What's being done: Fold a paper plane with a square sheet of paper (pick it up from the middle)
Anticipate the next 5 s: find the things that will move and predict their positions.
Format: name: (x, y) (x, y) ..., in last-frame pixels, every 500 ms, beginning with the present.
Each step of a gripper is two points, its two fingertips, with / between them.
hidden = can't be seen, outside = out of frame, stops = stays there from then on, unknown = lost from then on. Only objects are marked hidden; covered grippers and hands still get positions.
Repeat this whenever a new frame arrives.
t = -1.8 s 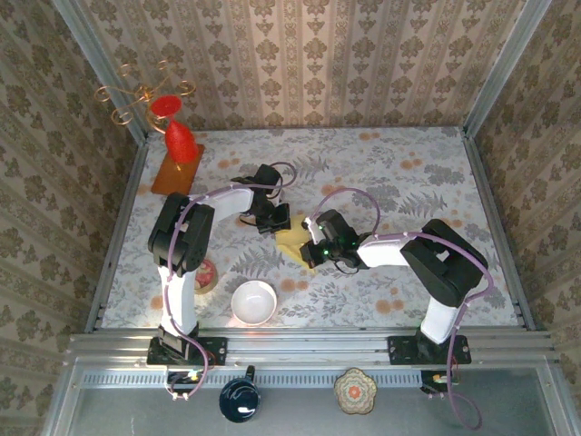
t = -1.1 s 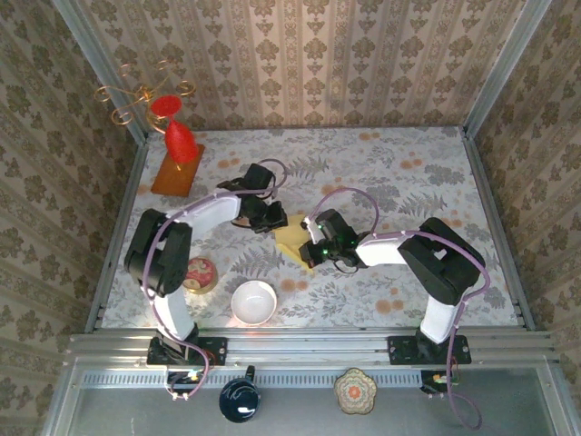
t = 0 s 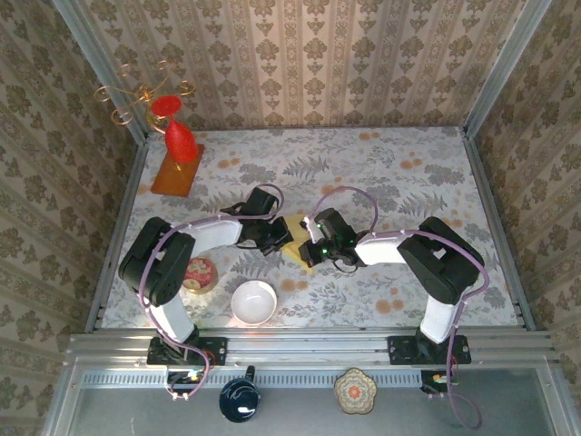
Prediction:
robot's right gripper: (302, 250)/(303, 250) (302, 250)/(302, 250) (302, 250)/(302, 250) (309, 239)/(317, 238) (304, 250)/(306, 250) (298, 260)/(299, 260) (300, 260)/(301, 260) stops

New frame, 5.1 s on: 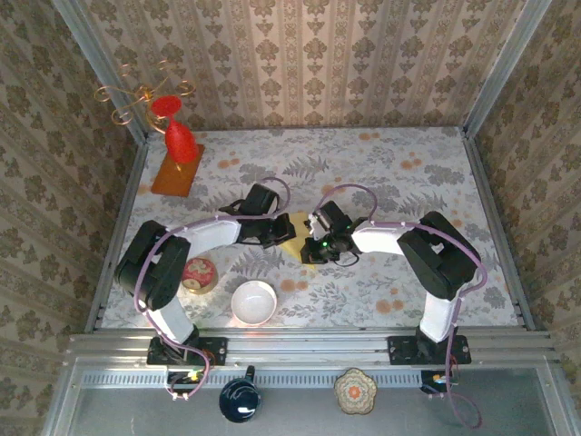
robot's left gripper: (294, 236)/(295, 236) (297, 248)/(298, 248) (294, 251)/(294, 250) (271, 238)/(271, 238) (291, 236)/(292, 236) (292, 243)/(293, 243) (292, 243)/(292, 243) (293, 244)/(294, 243) (293, 240)/(295, 239) (270, 231)/(282, 224) (267, 242)/(280, 232)
robot's right gripper: (304, 259)/(304, 259) (304, 260)/(304, 260) (304, 260)/(305, 260) (304, 259)/(305, 259) (302, 256)/(302, 256) (302, 255)/(302, 255) (306, 259)/(307, 259) (312, 263)/(313, 263) (315, 252)/(321, 252) (305, 243)/(312, 244) (298, 237)/(305, 239)

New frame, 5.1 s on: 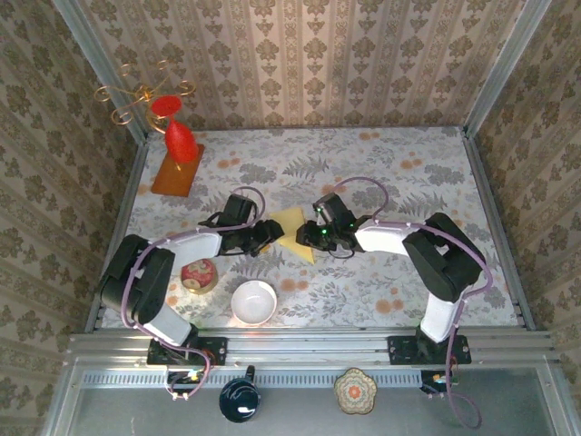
robot's left gripper: (269, 244)/(282, 234) (278, 242)/(285, 237) (285, 235)/(290, 230) (285, 237)/(289, 233) (288, 236)/(288, 236) (290, 225)/(290, 224) (288, 227)/(289, 227) (288, 227)/(289, 227) (283, 230)/(287, 226) (256, 226)/(264, 217) (270, 236)/(273, 233)
robot's right gripper: (299, 237)/(307, 239) (304, 239)/(311, 241) (305, 238)/(311, 240) (305, 238)/(311, 240) (304, 236)/(314, 239) (302, 242)/(315, 236) (299, 250)/(309, 244) stops

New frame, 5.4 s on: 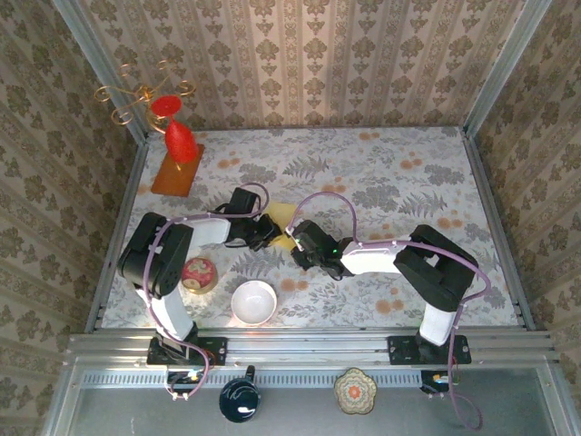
yellow paper sheet: (283, 229) (282, 229) (283, 230) (281, 230) (279, 232) (285, 233) (298, 233) (304, 234) stops
robot's left gripper: (279, 237)/(281, 235) (280, 239)/(282, 237) (280, 238)/(282, 237) (265, 230)/(269, 226) (262, 232)/(267, 228) (269, 234)/(273, 230) (289, 235)/(293, 232) (296, 233)/(300, 230) (294, 238)/(302, 233) stops
robot's right gripper: (298, 248)/(303, 244) (297, 247)/(302, 243) (298, 245)/(301, 243) (297, 246)/(298, 245) (293, 249)/(293, 249) (295, 249)/(295, 249) (313, 252)/(314, 252) (315, 251)/(316, 250) (316, 250)/(316, 250) (313, 249)/(319, 249) (314, 246)/(323, 245)

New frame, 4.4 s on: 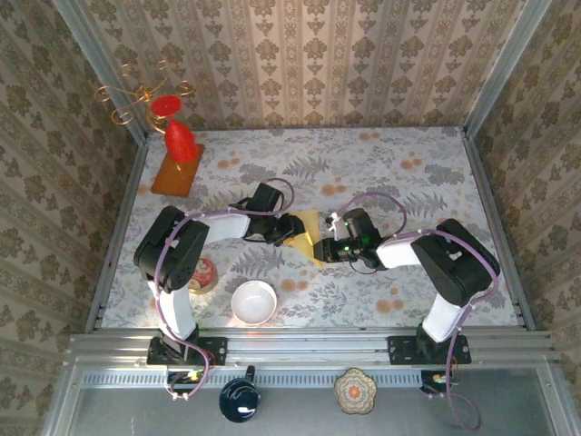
robot's left gripper: (293, 238)/(303, 233) (292, 238)/(303, 233) (292, 238)/(303, 233) (293, 238)/(303, 233) (293, 238)/(302, 234) (277, 240)/(285, 235) (286, 235)/(293, 230) (294, 237)/(299, 234) (297, 235)/(304, 231) (293, 238)/(305, 234) (292, 238)/(305, 235)

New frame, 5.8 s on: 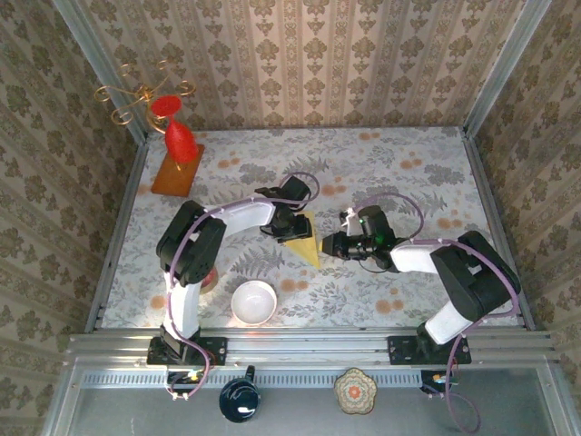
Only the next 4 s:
robot's left gripper: (291, 239)/(305, 237) (290, 240)/(304, 238) (289, 241)/(304, 239) (289, 241)/(304, 239) (290, 239)/(305, 237) (288, 208)/(300, 205) (307, 230)/(309, 229) stops
robot's right gripper: (320, 245)/(323, 246) (309, 253)/(312, 253) (313, 255)/(315, 256) stops

